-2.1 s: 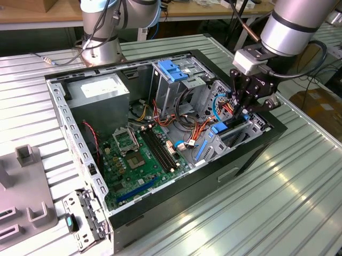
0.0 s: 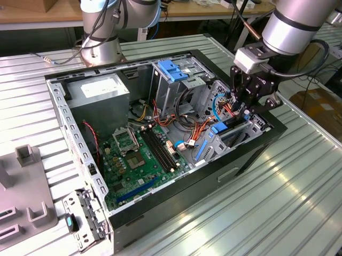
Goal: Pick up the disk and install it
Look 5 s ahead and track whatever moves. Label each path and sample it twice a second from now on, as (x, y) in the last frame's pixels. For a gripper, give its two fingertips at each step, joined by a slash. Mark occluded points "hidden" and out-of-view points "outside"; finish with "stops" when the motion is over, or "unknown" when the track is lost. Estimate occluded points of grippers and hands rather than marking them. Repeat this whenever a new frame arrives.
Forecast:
gripper: (236, 109)/(242, 115) (239, 111)/(240, 113) (239, 112)/(239, 112) (239, 112)/(240, 112) (239, 112)/(240, 112) (239, 112)/(239, 112) (236, 113)/(236, 113) (237, 112)/(237, 112) (240, 108)/(240, 108) (238, 108)/(238, 108) (237, 107)/(237, 107)

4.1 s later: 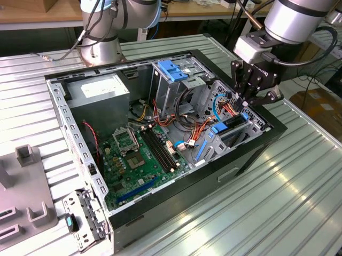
gripper: (240, 107)/(240, 108) (237, 109)/(237, 109) (237, 106)/(237, 107) (239, 102)/(239, 102) (236, 98)/(236, 98) (234, 95)/(234, 95) (233, 93)/(233, 93) (232, 92)/(232, 92) (231, 91)/(231, 91) stops

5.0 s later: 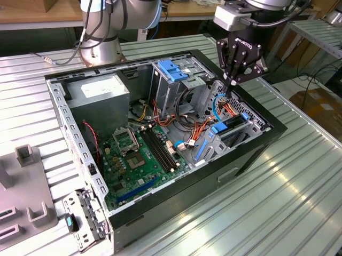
gripper: (229, 89)/(229, 90) (228, 90)/(230, 92) (228, 91)/(232, 94) (228, 92)/(232, 95) (227, 91)/(231, 94) (226, 89)/(230, 92) (227, 91)/(232, 94) (229, 93)/(233, 96) (230, 95)/(232, 96) (230, 95)/(232, 96) (231, 98)/(233, 99)

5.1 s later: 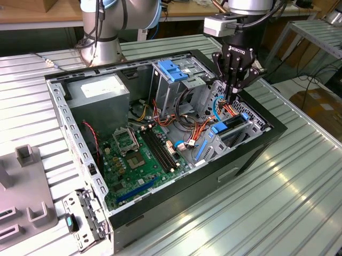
gripper: (231, 98)/(233, 100) (232, 99)/(234, 100) (233, 102)/(235, 104) (233, 108)/(235, 109) (231, 109)/(233, 110) (233, 112)/(235, 113) stops

